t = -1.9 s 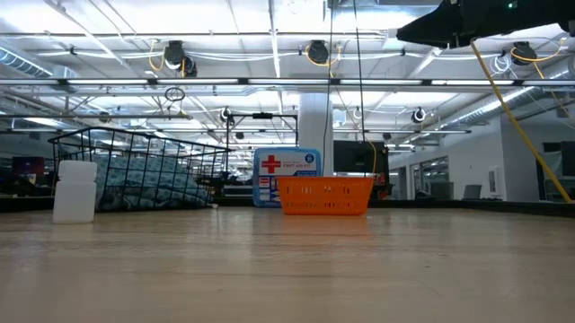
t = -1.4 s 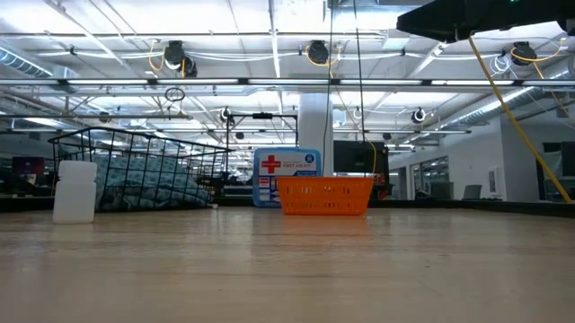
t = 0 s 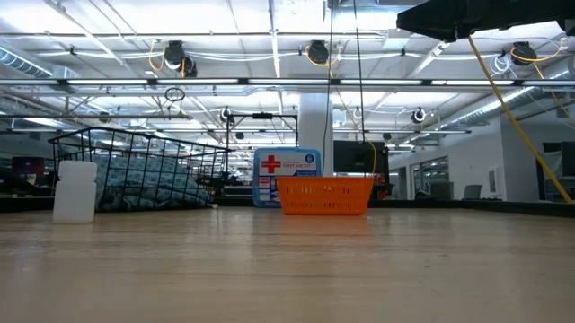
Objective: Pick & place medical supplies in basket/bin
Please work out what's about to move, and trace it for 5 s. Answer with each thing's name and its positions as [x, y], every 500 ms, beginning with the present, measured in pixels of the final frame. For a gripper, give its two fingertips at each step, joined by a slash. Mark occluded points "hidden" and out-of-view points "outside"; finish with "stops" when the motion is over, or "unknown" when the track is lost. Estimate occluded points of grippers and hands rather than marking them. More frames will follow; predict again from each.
small clear bottle with red contents: hidden hidden hidden [196, 194] [191, 191] [201, 192] [205, 193] stops
robot's left gripper: outside outside outside [182, 230]/[190, 227] [183, 206]/[184, 209] [206, 201]/[207, 205] [218, 165]/[225, 167] [194, 184]/[211, 178] [183, 218]/[196, 224] [197, 224]/[208, 231] [205, 222]/[212, 224]

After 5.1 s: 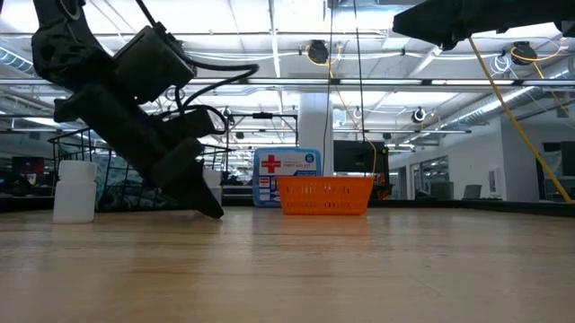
small clear bottle with red contents: [208, 192] [252, 167] [294, 172] [301, 158] [309, 145] [311, 141] [312, 140] [323, 147] [336, 156] [330, 165] [317, 176]
robot's left gripper: [210, 219]/[215, 221] [259, 187]/[263, 187] [298, 191]/[301, 193] [313, 178]/[318, 179] [318, 161]/[323, 161] [318, 161]/[323, 161] [318, 159]/[326, 159] [296, 96]/[307, 78] [261, 106]/[272, 89] stops
robot's right gripper: [387, 30]/[388, 36] [361, 42]/[362, 46] [327, 101]/[322, 107] [311, 138]/[307, 141] [304, 135]/[301, 139] [308, 142]/[306, 144] [309, 143]/[307, 143] [318, 118]/[318, 120] [333, 148]/[335, 149] [322, 148]/[323, 151] [318, 179]/[320, 180]

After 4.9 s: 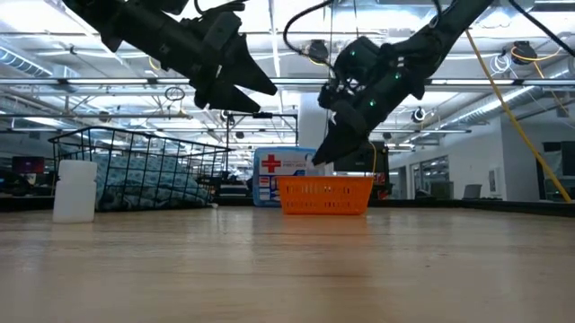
small clear bottle with red contents: [315, 173] [323, 187] [328, 195] stops
white plastic bottle: [75, 192] [75, 192] [75, 192] [75, 192] [75, 192] [75, 192] [75, 192] [77, 192] [81, 192] [88, 192] [115, 183]
robot's left gripper: [262, 108]/[277, 90] [262, 108]/[277, 90] [262, 108]/[276, 90] [260, 111]/[275, 92] [207, 105]/[220, 84] [115, 138]/[113, 110] [28, 207]/[28, 193] [55, 228]/[31, 223] [75, 232]/[53, 227] [93, 239]/[79, 242] [122, 218]/[116, 220]
robot's right gripper: [313, 169]/[315, 170] [319, 182]/[321, 183] [324, 188]/[326, 188] [321, 182]/[325, 183] [326, 121]/[329, 126] [334, 98]/[335, 104] [341, 115]/[342, 121] [332, 101]/[332, 107] [332, 100]/[331, 106] stops

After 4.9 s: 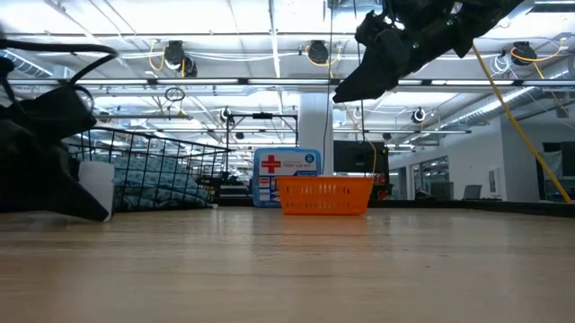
white plastic bottle: [94, 191] [196, 150] [290, 171] [334, 138] [344, 128] [347, 125] [347, 126] [331, 111] [305, 126] [296, 154] [299, 170]
robot's left gripper: [105, 229]/[98, 230] [210, 171]/[214, 168] [297, 190]/[301, 187] [347, 163]/[353, 162] [351, 146]/[357, 143] [354, 142]/[361, 138] [353, 135]/[366, 125] [280, 61]/[283, 37] [245, 89]/[253, 64] stops
robot's right gripper: [331, 100]/[331, 105] [324, 75]/[321, 83] [331, 76]/[328, 89] [339, 112]/[331, 118] [341, 119]/[334, 124] [343, 124]/[338, 127] [342, 125]/[339, 127] [333, 125]/[333, 128] [300, 118]/[302, 120] [283, 158]/[286, 159] [288, 168]/[291, 169]

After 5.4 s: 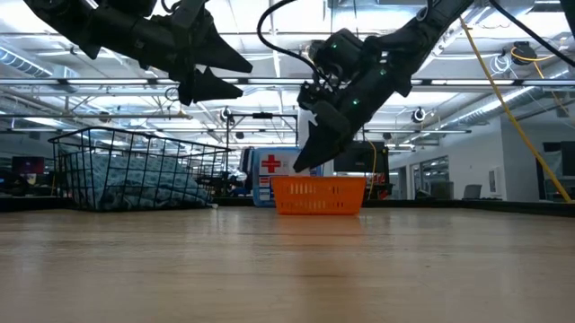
robot's left gripper: [245, 92]/[252, 67] [245, 91]/[253, 66] [245, 92]/[253, 65] [192, 63]/[178, 25] outside outside outside outside outside outside [106, 215]/[101, 221]
robot's right gripper: [295, 176]/[298, 177] [300, 185]/[302, 185] [298, 185]/[302, 184] [308, 117]/[309, 121] [314, 81]/[314, 87] [320, 97]/[319, 101] [315, 85]/[312, 87] [315, 84]/[312, 87] [315, 85]/[312, 87] [315, 84]/[312, 88] [311, 76]/[309, 80]

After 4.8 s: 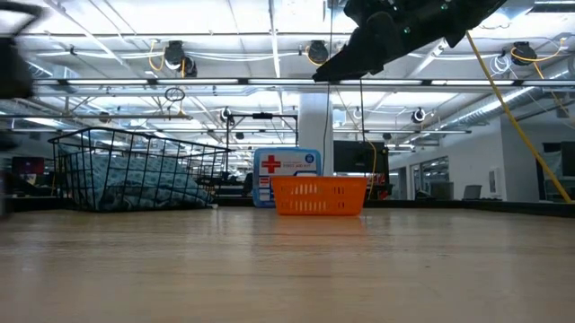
translucent bottle with yellow label: hidden [207, 177] [271, 189] [282, 193] [281, 194] [281, 194] [281, 194] [281, 194] [298, 167] [314, 141] [331, 115]
robot's left gripper: outside [225, 192]/[227, 192] [276, 242]/[277, 244] [279, 230]/[281, 233] [264, 147]/[266, 133] [232, 92]/[234, 68] stops
robot's right gripper: [314, 83]/[312, 87] [308, 70]/[307, 74] [307, 69]/[306, 73] [307, 69]/[307, 73] [308, 65]/[306, 71] [294, 111]/[289, 119] [280, 183]/[278, 184] [282, 189]/[281, 189] [279, 179]/[279, 179] [293, 84]/[292, 92] [324, 107]/[327, 110]

